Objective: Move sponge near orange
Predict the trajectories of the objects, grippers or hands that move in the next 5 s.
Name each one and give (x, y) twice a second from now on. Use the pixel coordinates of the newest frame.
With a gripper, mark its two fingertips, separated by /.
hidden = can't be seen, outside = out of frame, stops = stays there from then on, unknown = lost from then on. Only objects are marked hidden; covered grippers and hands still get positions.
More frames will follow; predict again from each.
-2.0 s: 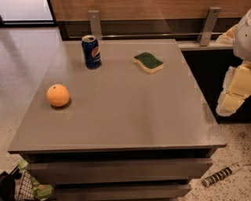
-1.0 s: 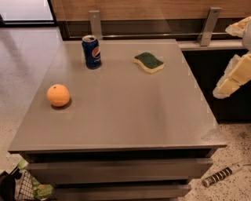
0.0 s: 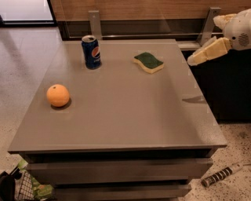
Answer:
white gripper with yellow fingers: (189, 62)/(215, 20) (180, 58)/(204, 24) (168, 59)/(192, 29) (155, 63)/(178, 35) (142, 66)/(164, 42) (142, 69)/(165, 45) (143, 71)/(167, 49) (142, 72)/(165, 51) (139, 74)/(159, 57) (140, 70)/(155, 57) (141, 68)/(152, 58)

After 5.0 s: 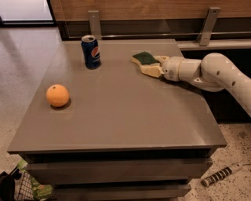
green and yellow sponge: (146, 61) (146, 61) (146, 61) (146, 61) (146, 61) (146, 61) (146, 61) (151, 59) (157, 53) (158, 53) (152, 56)
white gripper with yellow fingers: (141, 68)/(152, 58) (141, 68)/(152, 58) (141, 68)/(152, 58) (141, 68)/(152, 58) (141, 68)/(152, 58) (141, 68)/(152, 58) (141, 68)/(152, 58) (146, 66)/(157, 55) (151, 61)/(164, 49) (153, 61)/(165, 48) (147, 65)/(159, 50)

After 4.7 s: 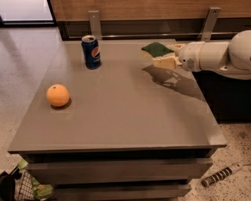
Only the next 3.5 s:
green and yellow sponge: (158, 53) (149, 57) (134, 66) (116, 77) (104, 85) (96, 91) (92, 94) (89, 97)
white gripper with yellow fingers: (153, 61)/(165, 47) (144, 67)/(156, 51) (129, 77)/(142, 59) (111, 88)/(124, 70) (99, 98)/(111, 78) (92, 104)/(103, 82) (89, 107)/(99, 85) (87, 109)/(96, 86)

